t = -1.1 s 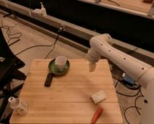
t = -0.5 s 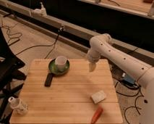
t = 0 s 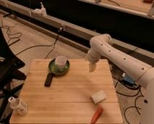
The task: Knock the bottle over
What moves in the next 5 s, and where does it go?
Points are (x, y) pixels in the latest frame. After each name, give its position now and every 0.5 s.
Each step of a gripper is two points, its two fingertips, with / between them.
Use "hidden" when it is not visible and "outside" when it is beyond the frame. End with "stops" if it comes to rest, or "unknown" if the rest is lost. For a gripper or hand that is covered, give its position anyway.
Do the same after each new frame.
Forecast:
robot's right gripper: (90, 73)/(86, 62) (90, 73)/(86, 62) (89, 70)/(87, 66) (89, 68)/(88, 67) (82, 75)/(81, 74) (67, 85)/(66, 84) (59, 91)/(58, 90) (59, 90)/(58, 90) (54, 92)/(53, 91) (42, 96)/(41, 96) (30, 105)/(29, 104)

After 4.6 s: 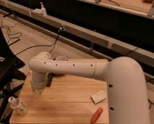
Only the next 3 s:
small white bottle: (19, 106) (19, 106) (19, 106) (19, 106) (19, 106) (19, 104) (20, 102)
robot's right gripper: (38, 98)/(37, 97) (29, 107)/(27, 107) (28, 108)/(27, 108) (28, 111)/(27, 110) (21, 118)/(19, 118) (12, 118)/(10, 118) (21, 103)/(20, 102)

